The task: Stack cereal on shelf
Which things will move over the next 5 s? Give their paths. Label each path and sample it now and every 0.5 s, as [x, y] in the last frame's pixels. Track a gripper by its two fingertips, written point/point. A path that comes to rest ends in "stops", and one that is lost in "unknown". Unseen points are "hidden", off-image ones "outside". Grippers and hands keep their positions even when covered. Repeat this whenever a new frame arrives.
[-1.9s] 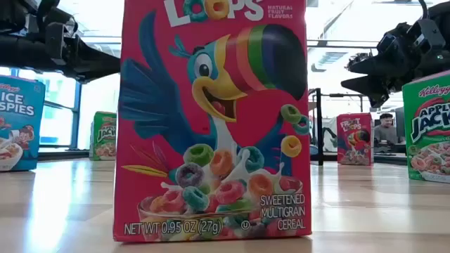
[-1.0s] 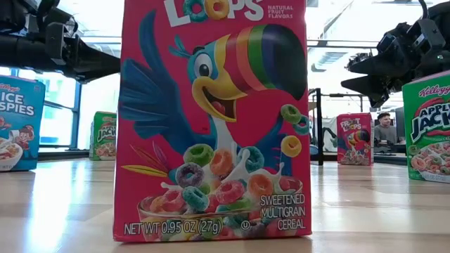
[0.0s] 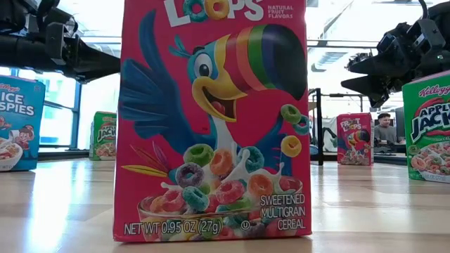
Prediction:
robot's right gripper: [348, 71]/[340, 85] [348, 71]/[340, 85] [348, 71]/[340, 85] [348, 71]/[340, 85] [348, 71]/[340, 85] [349, 50]/[341, 67] [355, 11]/[345, 28] [329, 6]/[322, 21] outside/[292, 1] [269, 2]/[270, 22] [244, 38]/[248, 53]

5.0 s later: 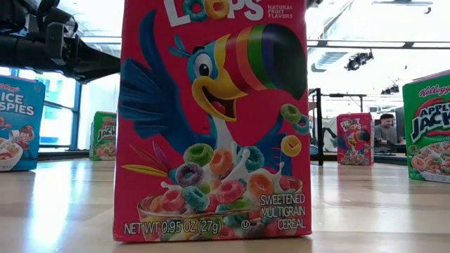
robot's right gripper: [244, 38]/[248, 53] [233, 74]/[240, 85] [231, 89]/[240, 99] [233, 100]/[240, 107] [234, 93]/[240, 99] [247, 67]/[250, 73] [253, 45]/[253, 50] [274, 54]/[274, 57] [280, 63]/[279, 65] [281, 72]/[280, 74] [282, 73]/[280, 76]

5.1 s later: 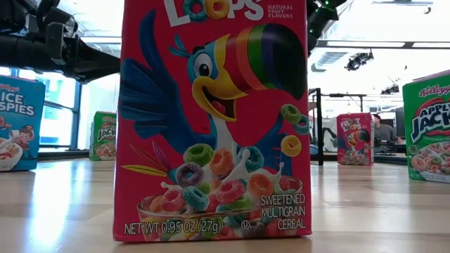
robot's left gripper: [125, 69]/[123, 63] [125, 69]/[123, 63] [125, 69]/[123, 63] [125, 69]/[123, 63] [125, 69]/[123, 63] [125, 69]/[123, 63] [125, 69]/[123, 63] [125, 69]/[123, 63] [125, 56]/[123, 38] [111, 9]/outside outside
robot's right gripper: [282, 74]/[280, 77] [281, 75]/[279, 78] [281, 75]/[279, 77] [280, 72]/[278, 75] [281, 55]/[281, 58] [286, 27]/[287, 33] outside/[296, 12] outside/[286, 12] outside outside outside/[268, 5]

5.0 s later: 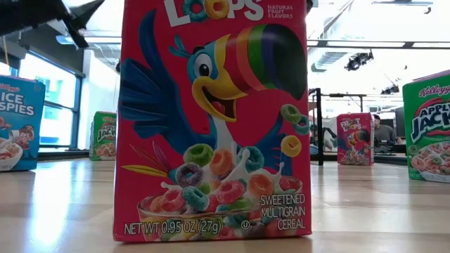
robot's left gripper: outside outside outside outside outside [71, 1]/outside [58, 18]/[65, 1] [34, 36]/[41, 21] [14, 57]/[21, 45] [7, 79]/[18, 68] [4, 88]/[15, 79]

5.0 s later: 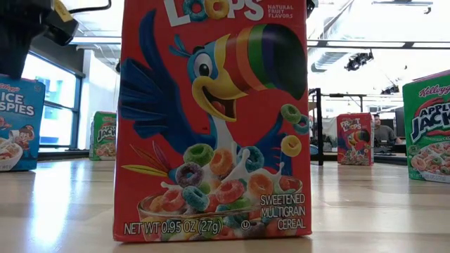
blue Rice Krispies box: [11, 124] [11, 122] [11, 116] [46, 71] [93, 43] [131, 30] hidden hidden hidden hidden hidden
robot's left gripper: [4, 88]/[15, 79] [7, 102]/[15, 97] [10, 97]/[13, 94] [51, 51]/[50, 41] [99, 29]/[98, 21] [138, 24]/[139, 21] [171, 35]/[172, 35] [182, 58]/[182, 58] [181, 70]/[180, 69] stops

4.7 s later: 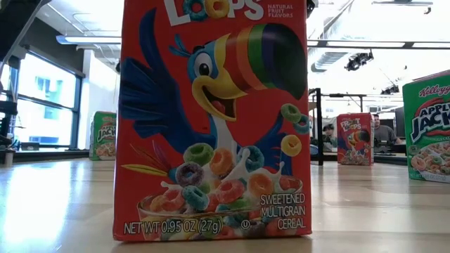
robot's left gripper: [181, 71]/[181, 70] [182, 71]/[181, 70] [181, 74]/[181, 73] [182, 75]/[181, 74] [183, 75]/[181, 74] [181, 67]/[181, 65] [178, 43]/[180, 41] [177, 12]/[177, 5] outside outside outside
robot's right gripper: outside/[269, 7] outside/[269, 7] outside/[269, 7] outside/[269, 7] outside/[269, 7] outside/[269, 7] outside/[269, 7] outside/[269, 7] outside/[269, 7] outside/[268, 5] outside

